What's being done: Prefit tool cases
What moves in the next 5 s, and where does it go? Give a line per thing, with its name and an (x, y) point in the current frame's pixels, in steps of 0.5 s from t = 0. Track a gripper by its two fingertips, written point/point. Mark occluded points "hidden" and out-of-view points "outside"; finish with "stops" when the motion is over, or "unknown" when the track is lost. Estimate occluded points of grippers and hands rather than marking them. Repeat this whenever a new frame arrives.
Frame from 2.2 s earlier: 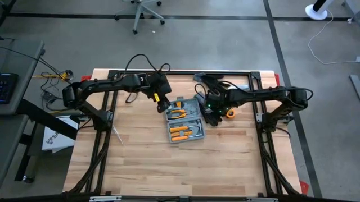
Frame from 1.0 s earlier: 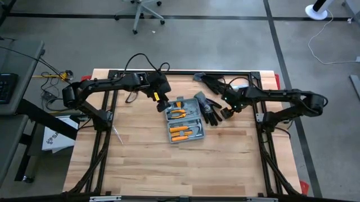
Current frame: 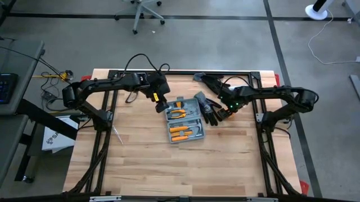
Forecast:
orange tape measure: (230, 113) (230, 113) (230, 113) (223, 102) (211, 99) (198, 102) (193, 104) stops
robot's right gripper: (224, 115)/(231, 110) (223, 115)/(230, 111) (223, 116)/(230, 112) (216, 108)/(223, 104) (207, 103)/(212, 99) (196, 107)/(198, 100) (193, 111)/(193, 103) (190, 109)/(191, 101) (191, 109)/(191, 101) (192, 110)/(192, 101) (185, 105)/(188, 97)

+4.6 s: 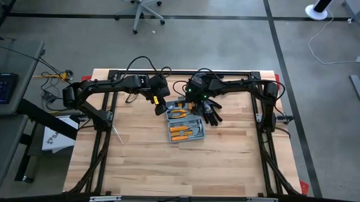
robot's left gripper: (165, 103)/(167, 108) (164, 103)/(166, 108) (164, 95)/(166, 99) (165, 96)/(167, 100) (164, 97)/(165, 101) (162, 98)/(163, 102) (135, 121)/(136, 125) (120, 133)/(120, 138) (121, 135)/(120, 140) (124, 139)/(124, 139) (137, 133)/(137, 133)
robot's right gripper: (192, 110)/(192, 100) (181, 102)/(184, 96) (178, 106)/(178, 106) (171, 104)/(171, 104) (172, 106)/(172, 106) (177, 106)/(177, 106) (189, 106)/(189, 106) (192, 107)/(192, 107) (198, 108)/(198, 108) (206, 100)/(206, 100) (207, 99)/(207, 99)

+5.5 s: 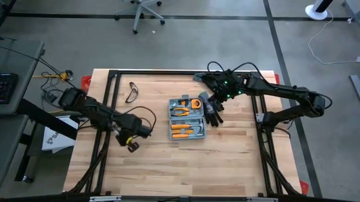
clear tester screwdriver: (117, 133) hidden (119, 125) hidden hidden hidden (121, 123) hidden hidden (121, 123) (121, 123)
robot's left gripper: (121, 144)/(121, 144) (117, 143)/(117, 143) (125, 136)/(125, 136) (141, 127)/(141, 127) (128, 126)/(131, 132) (119, 129)/(123, 134) (130, 132)/(130, 132) (128, 127)/(129, 127) (128, 119)/(128, 119) (122, 119)/(122, 119) (118, 118)/(118, 118)
robot's right gripper: (209, 100)/(209, 100) (209, 99)/(209, 99) (208, 97)/(208, 97) (207, 96)/(207, 96) (208, 97)/(208, 97) (209, 97)/(209, 97) (209, 97)/(209, 97) (212, 93)/(212, 93) (214, 89)/(214, 89) stops

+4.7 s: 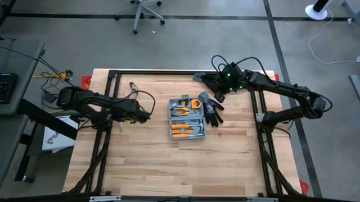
clear tester screwdriver: (121, 123) (121, 123) hidden hidden hidden hidden hidden hidden (150, 123) hidden hidden
robot's left gripper: (114, 116)/(114, 116) (118, 119)/(118, 119) (117, 123)/(117, 123) (128, 124)/(128, 124) (133, 119)/(133, 119) (129, 119)/(129, 119) (144, 128)/(144, 128) (148, 118)/(148, 118) (146, 115)/(146, 115) (153, 112)/(153, 112) (158, 124)/(158, 124)
robot's right gripper: (214, 89)/(214, 89) (215, 90)/(215, 90) (216, 92)/(216, 92) (216, 92)/(216, 92) (217, 93)/(217, 93) (217, 93)/(217, 93) (219, 95)/(219, 95) stops

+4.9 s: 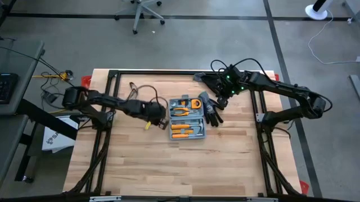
robot's left gripper: (160, 120)/(160, 120) (148, 127)/(148, 127) (154, 125)/(154, 125) (149, 119)/(149, 119) (151, 118)/(151, 118) (140, 115)/(143, 117) (137, 117)/(142, 122) (138, 117)/(143, 122) (140, 119)/(143, 124) (154, 120)/(154, 121) (153, 119)/(153, 119)
robot's right gripper: (216, 96)/(216, 96) (216, 96)/(216, 96) (216, 96)/(216, 96) (216, 96)/(216, 96) (210, 94)/(210, 94) (201, 104)/(202, 101) (202, 102)/(203, 99) (186, 107)/(186, 106) (187, 104)/(187, 104) (185, 106)/(185, 105) (187, 102)/(187, 102)

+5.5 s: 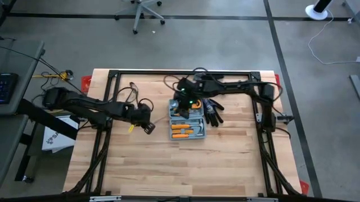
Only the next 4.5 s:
robot's left gripper: (150, 122)/(150, 122) (150, 124)/(150, 124) (150, 122)/(150, 122) (152, 121)/(154, 123) (152, 122)/(154, 128) (153, 118)/(155, 125) (151, 113)/(151, 119) (150, 118)/(150, 119) (151, 115)/(151, 116) (160, 116)/(160, 117)
robot's right gripper: (176, 112)/(176, 112) (164, 118)/(164, 118) (163, 116)/(163, 116) (164, 117)/(164, 117) (165, 118)/(165, 118) (167, 120)/(167, 120) (167, 120)/(167, 120) (166, 118)/(166, 118) (170, 106)/(170, 106) (183, 102)/(183, 102)

